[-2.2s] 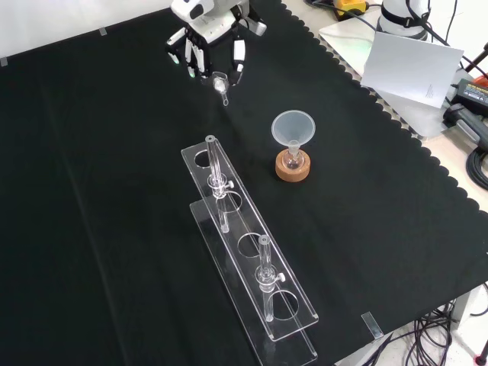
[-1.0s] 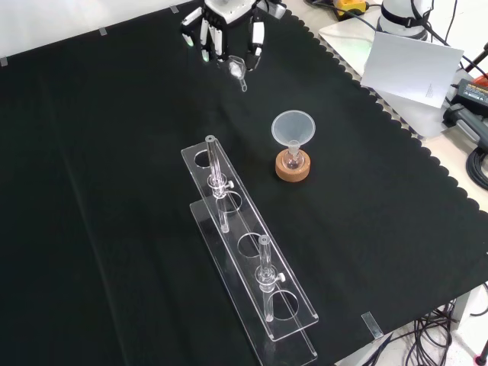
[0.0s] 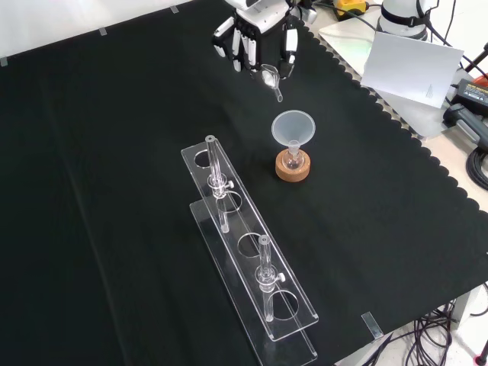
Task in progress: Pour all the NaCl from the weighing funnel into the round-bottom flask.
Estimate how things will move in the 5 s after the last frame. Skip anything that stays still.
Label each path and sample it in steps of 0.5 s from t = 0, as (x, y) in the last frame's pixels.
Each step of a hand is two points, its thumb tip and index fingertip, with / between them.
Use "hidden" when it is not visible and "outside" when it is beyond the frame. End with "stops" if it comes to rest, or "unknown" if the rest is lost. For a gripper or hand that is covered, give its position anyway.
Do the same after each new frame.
clear glass weighing funnel: (271, 79) (279, 87) (277, 88) (277, 86) (278, 88) (280, 89) (281, 90) (278, 88) (276, 88) stops
white and black five-fingered robot hand: (284, 75)/(258, 75) (291, 82)/(265, 82) (290, 82)/(264, 83) (289, 80)/(263, 81) (291, 81)/(265, 83) (291, 81)/(266, 85) (291, 80)/(267, 86) (288, 78)/(265, 86) (285, 77)/(263, 86) stops

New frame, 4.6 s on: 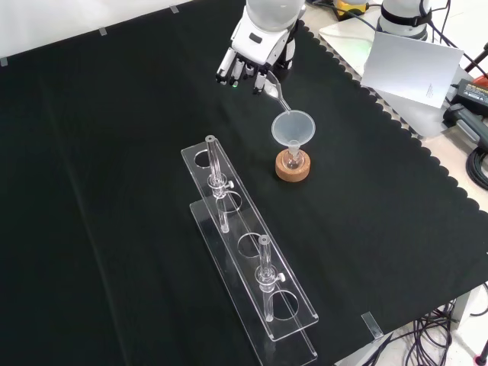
clear glass weighing funnel: (273, 88) (272, 90) (273, 91) (274, 92) (273, 93) (272, 93) (269, 92) (266, 92) stops
white and black five-fingered robot hand: (282, 77)/(261, 87) (281, 78)/(261, 88) (280, 78)/(262, 91) (279, 78)/(263, 93) (278, 78)/(263, 95) (276, 78)/(262, 95) (273, 78)/(260, 95) (270, 77)/(258, 95) (267, 77)/(257, 96) stops

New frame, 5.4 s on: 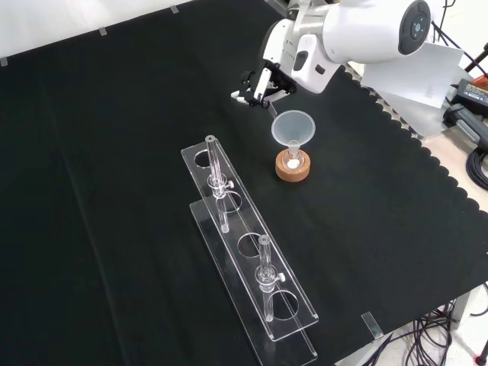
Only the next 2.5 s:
clear glass weighing funnel: (265, 95) (275, 95) (281, 95) (281, 95) (267, 90) (253, 85)
white and black five-fingered robot hand: (266, 79)/(261, 100) (276, 78)/(272, 101) (281, 78)/(278, 103) (281, 79)/(279, 104) (269, 74)/(260, 93) (257, 69)/(242, 82)

